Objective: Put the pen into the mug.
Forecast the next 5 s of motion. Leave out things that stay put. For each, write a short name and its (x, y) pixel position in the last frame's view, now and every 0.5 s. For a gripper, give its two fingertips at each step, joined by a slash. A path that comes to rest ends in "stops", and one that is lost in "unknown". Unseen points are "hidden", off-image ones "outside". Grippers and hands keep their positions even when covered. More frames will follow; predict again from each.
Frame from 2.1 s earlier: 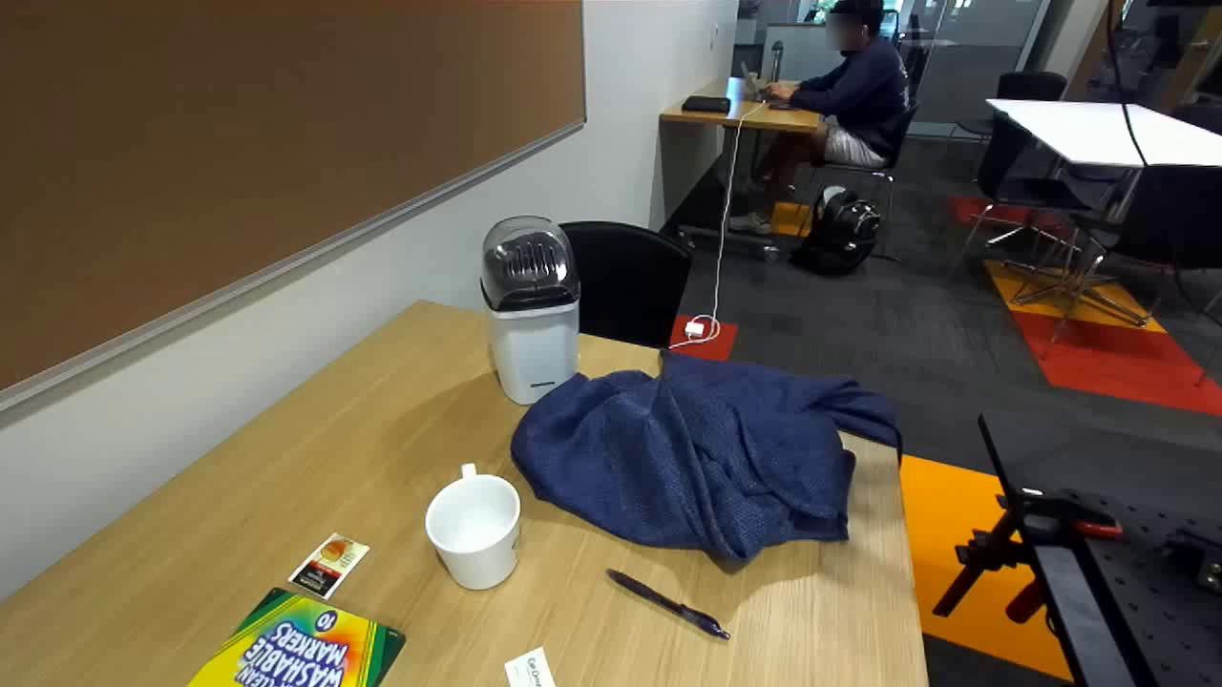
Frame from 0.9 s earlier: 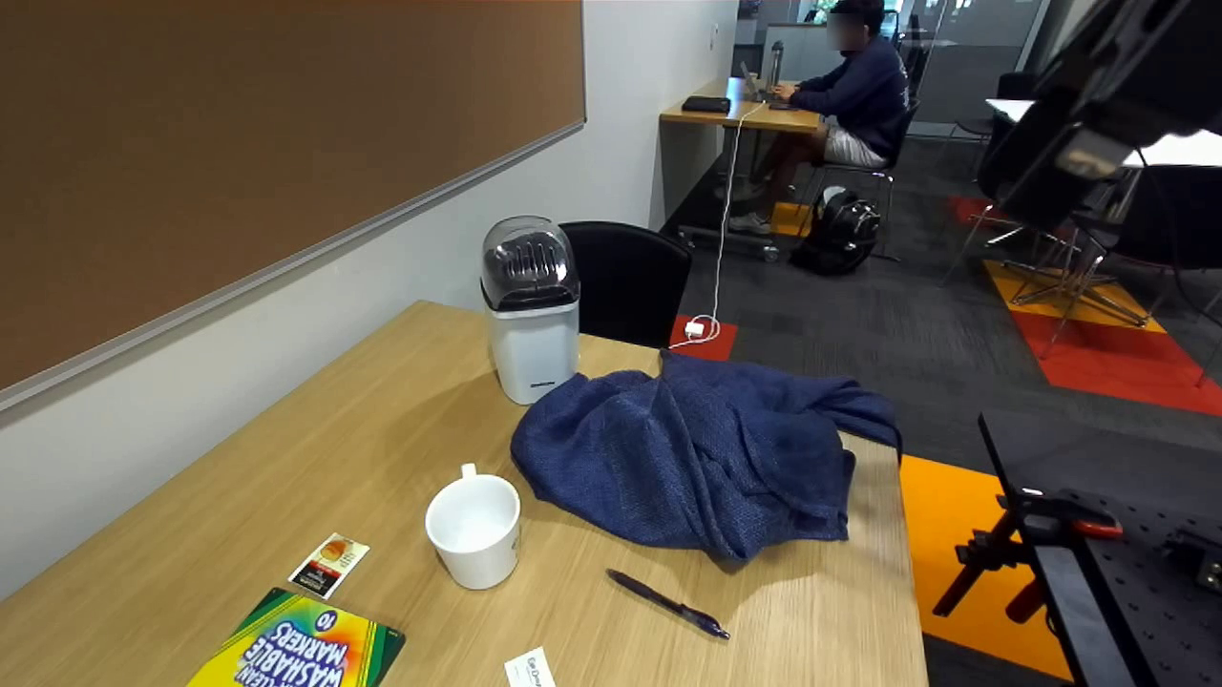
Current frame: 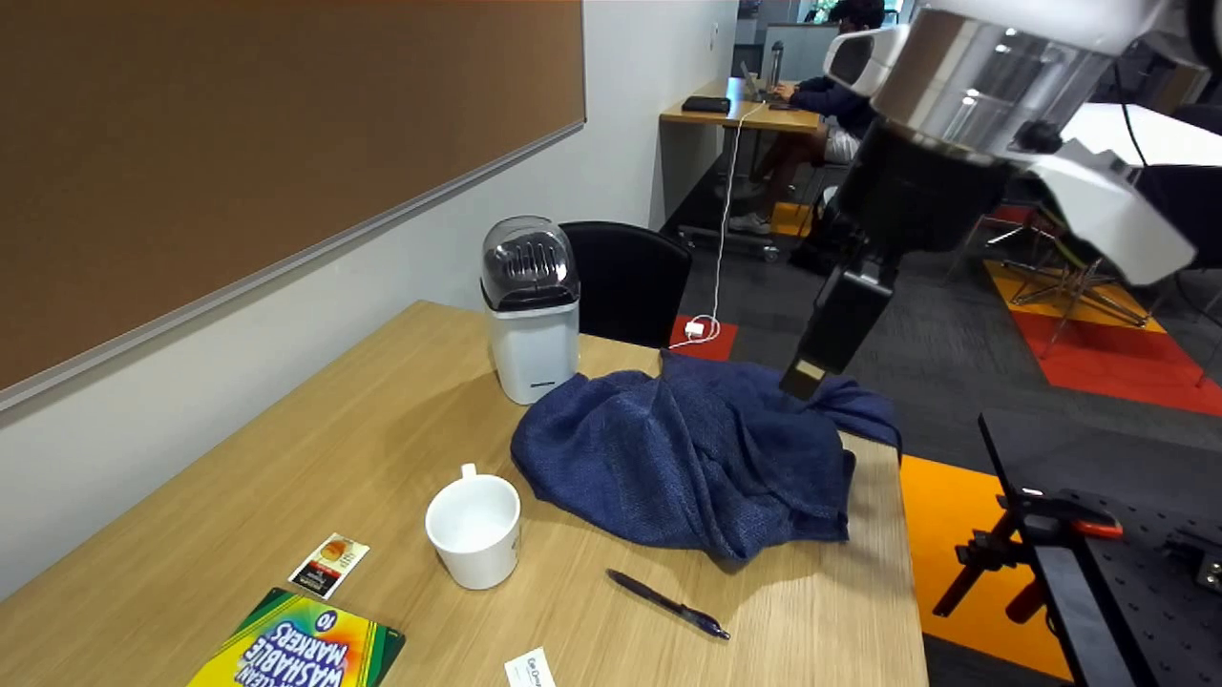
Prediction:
gripper: (813, 329)/(791, 388) (749, 405)/(723, 472) (697, 459)/(668, 533) (675, 480)/(642, 551) (677, 485)/(644, 557) (676, 519)/(642, 589) (662, 533)/(621, 596) (651, 556)/(621, 602) (652, 572)/(633, 604) (650, 588)/(649, 589) (660, 578)/(648, 600)

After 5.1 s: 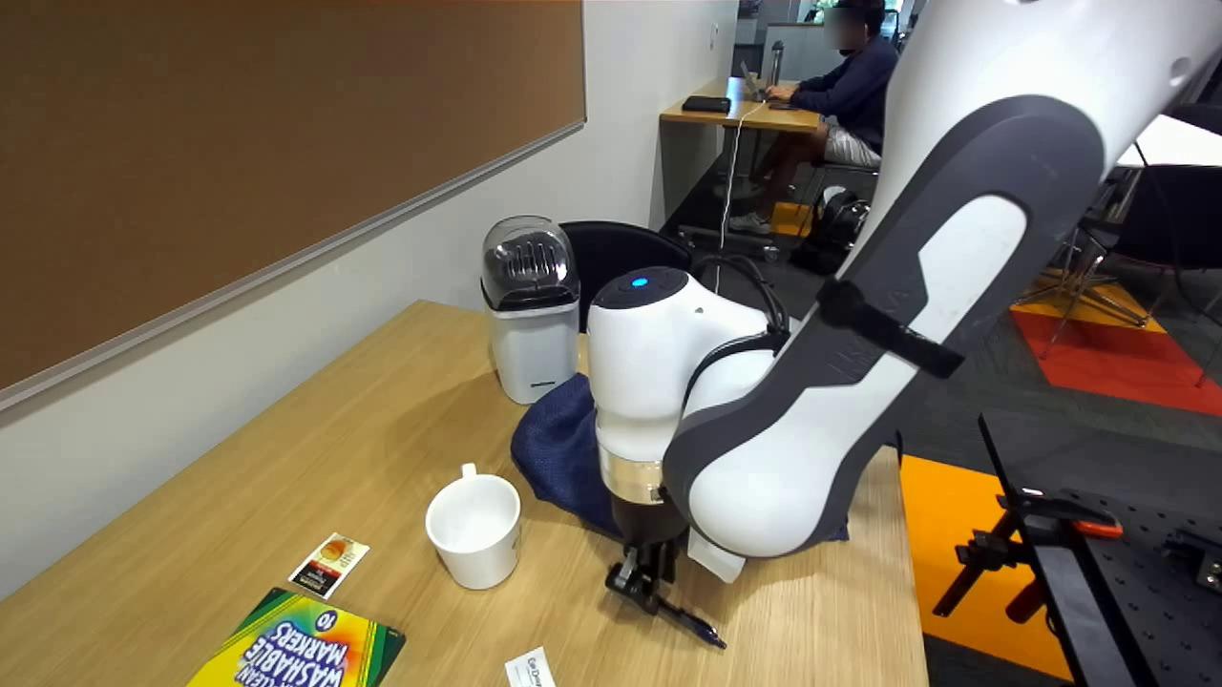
black pen: (668, 609) (669, 600) (666, 590) (646, 562) (622, 504) (649, 464) (717, 444) (747, 427) (743, 413) (729, 403) (678, 387)
gripper: (662, 577)/(648, 604) (666, 581)/(656, 598) (661, 587)/(656, 595) (640, 555)/(636, 563) (617, 497)/(612, 505) (634, 459)/(629, 467) (709, 438)/(705, 446) (744, 422)/(742, 430) (727, 404)/(724, 412) (726, 402)/(723, 409) (674, 384)/(673, 391)

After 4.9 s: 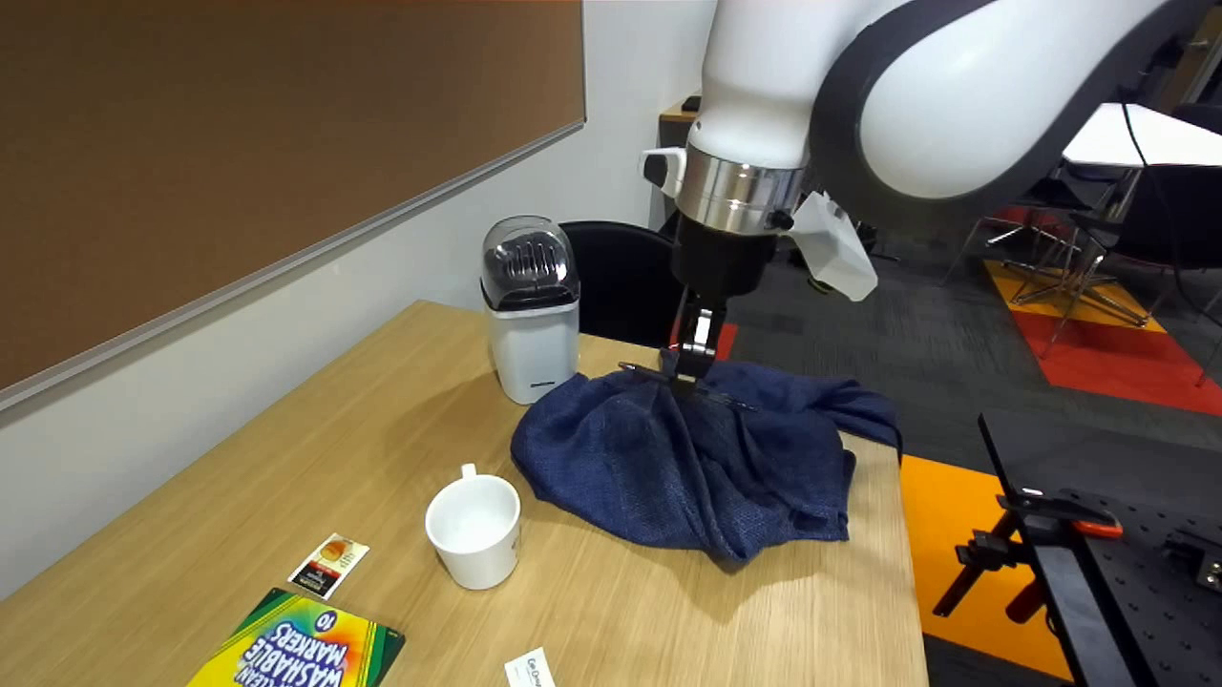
black pen: (684, 385) (641, 397) (608, 402) (578, 403) (546, 396) (516, 384) (499, 375) (465, 353) (447, 353) (429, 362) (436, 376)
gripper: (680, 383)/(679, 390) (642, 399)/(644, 406) (617, 402)/(621, 408) (593, 409)/(597, 415) (549, 399)/(553, 406) (516, 389)/(521, 397) (506, 388)/(510, 396) (468, 348)/(474, 357) (440, 332)/(445, 340) (427, 375)/(430, 382) (431, 378)/(433, 385)

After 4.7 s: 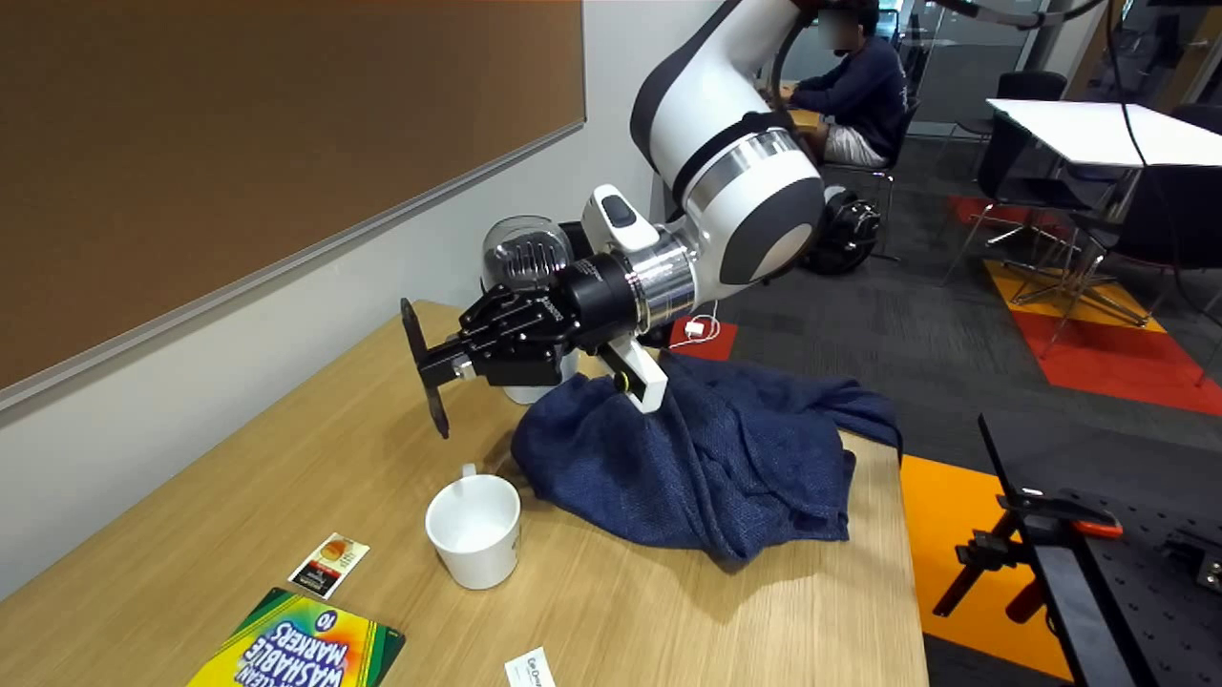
black pen: (424, 368) (443, 383) (467, 424) (461, 438) (462, 462) (456, 468) (456, 445) (463, 452) (470, 460) (490, 494) (496, 506)
gripper: (423, 376)/(425, 383) (442, 389)/(444, 396) (468, 431)/(471, 439) (460, 440)/(463, 447) (460, 466)/(463, 474) (455, 468)/(467, 498) (454, 446)/(480, 508) (452, 446)/(480, 510) (469, 460)/(496, 523) (477, 465)/(502, 526) (431, 435)/(461, 505)

